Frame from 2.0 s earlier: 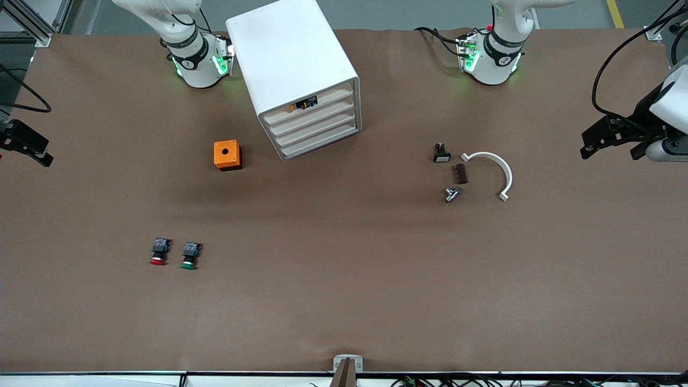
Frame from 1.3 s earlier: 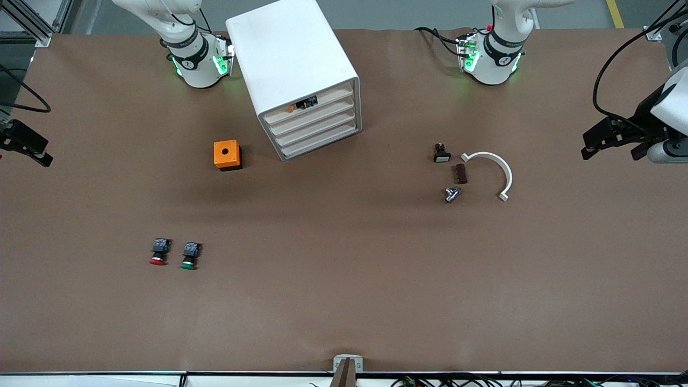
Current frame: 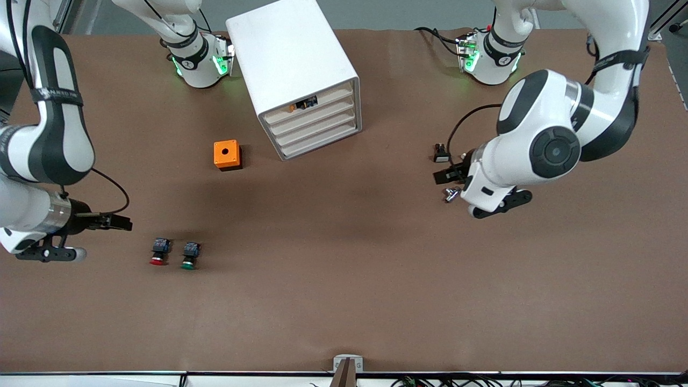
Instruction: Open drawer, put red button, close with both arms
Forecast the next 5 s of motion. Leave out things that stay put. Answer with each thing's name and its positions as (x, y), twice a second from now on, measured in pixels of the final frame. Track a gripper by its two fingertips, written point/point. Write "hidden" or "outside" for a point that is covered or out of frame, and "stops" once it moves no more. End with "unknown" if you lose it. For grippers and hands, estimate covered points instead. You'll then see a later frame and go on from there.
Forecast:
red push button: (160, 252) (160, 252) (160, 252) (160, 252) (160, 252) (158, 253) (153, 253) (158, 240) (164, 228) (188, 206) (211, 185)
white cabinet drawer: (296, 82) (296, 82) (296, 82) (296, 82) (296, 82) (296, 82) (296, 82) (296, 82) (296, 82) (301, 92) (306, 103)
robot's left gripper: (440, 176)/(473, 164) (391, 176)/(415, 153) (361, 166)/(379, 139) (351, 159)/(362, 132) (349, 150)/(353, 125) (339, 137)/(340, 113) (341, 122)/(341, 108) (336, 110)/(337, 99) (334, 101)/(335, 98) (335, 102)/(335, 100) (342, 116)/(342, 114)
robot's right gripper: (96, 226)/(129, 227) (122, 241)/(151, 242) (135, 244)/(162, 249) (144, 241)/(168, 247) (152, 243)/(163, 246) (152, 245)/(163, 248) (147, 244)/(159, 247) (145, 236)/(157, 239) (161, 216)/(172, 221) (180, 191)/(192, 199) (204, 171)/(215, 180)

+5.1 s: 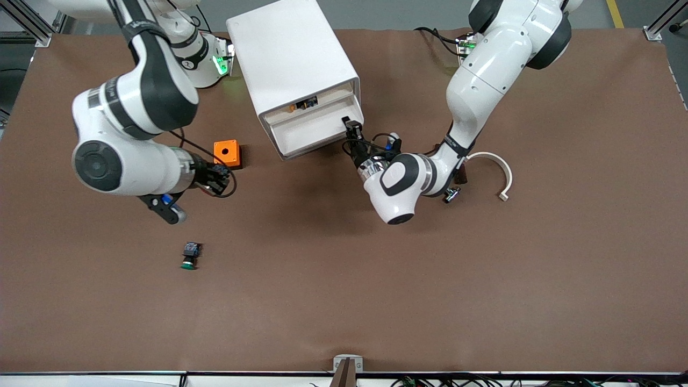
red push button: (217, 180) (259, 170) (297, 163) (319, 155) (328, 153) stops
white cabinet drawer: (307, 105) (314, 118) (319, 129) stops
robot's left gripper: (344, 120)/(344, 118) (352, 137)/(352, 134) (358, 147)/(358, 142) (355, 159)/(362, 138) (357, 169)/(372, 143) (363, 171)/(384, 148) (360, 202)/(382, 182) (364, 214)/(389, 196) (356, 210)/(384, 195) (345, 197)/(373, 185) (332, 183)/(360, 170)
robot's right gripper: (215, 166)/(227, 175) (250, 157)/(260, 168) (298, 149)/(306, 161) (325, 142)/(331, 154) (332, 140)/(337, 152) (308, 141)/(322, 168) (234, 158)/(256, 184) (157, 177)/(187, 192) (86, 183)/(123, 185) (45, 172)/(86, 171) (24, 168)/(69, 168)

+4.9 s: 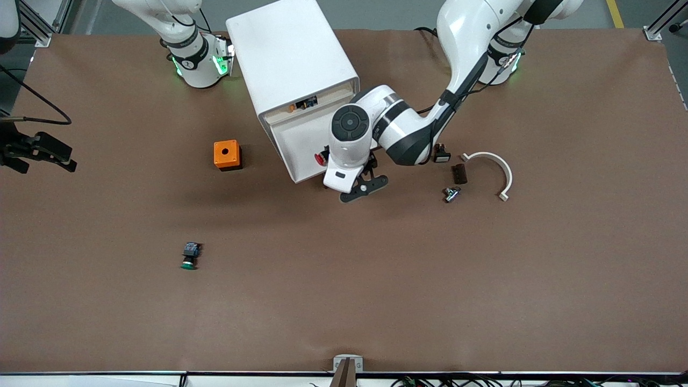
red push button: (329, 153) hidden hidden (310, 118) stops
white cabinet drawer: (319, 129) (316, 124) (307, 104) (297, 86) stops
robot's left gripper: (334, 185)/(362, 172) (323, 171)/(350, 159) (311, 153)/(337, 140) (304, 143)/(329, 128) (300, 137)/(323, 120) (302, 143)/(325, 126) (330, 181)/(357, 164) (419, 161)/(455, 153) (509, 149)/(548, 148) (536, 147)/(575, 147) (539, 150)/(576, 149)
robot's right gripper: (28, 169)/(72, 168) (24, 167)/(70, 168) (19, 165)/(65, 167) stops

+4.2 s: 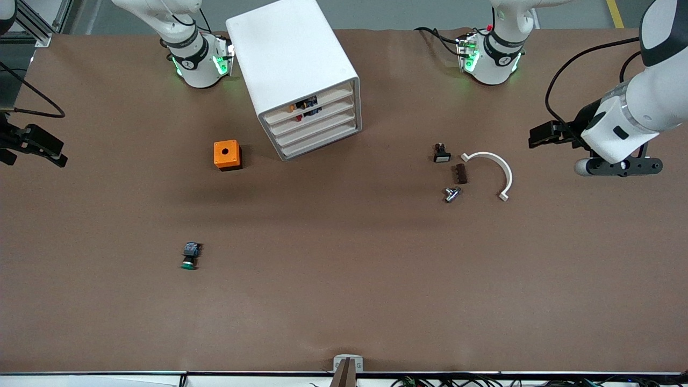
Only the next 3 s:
robot's left gripper: (531, 144)/(571, 144) (537, 150)/(576, 150) (548, 149)/(586, 149) (586, 145)/(628, 145) (588, 136)/(631, 136) (587, 135)/(631, 135) unknown

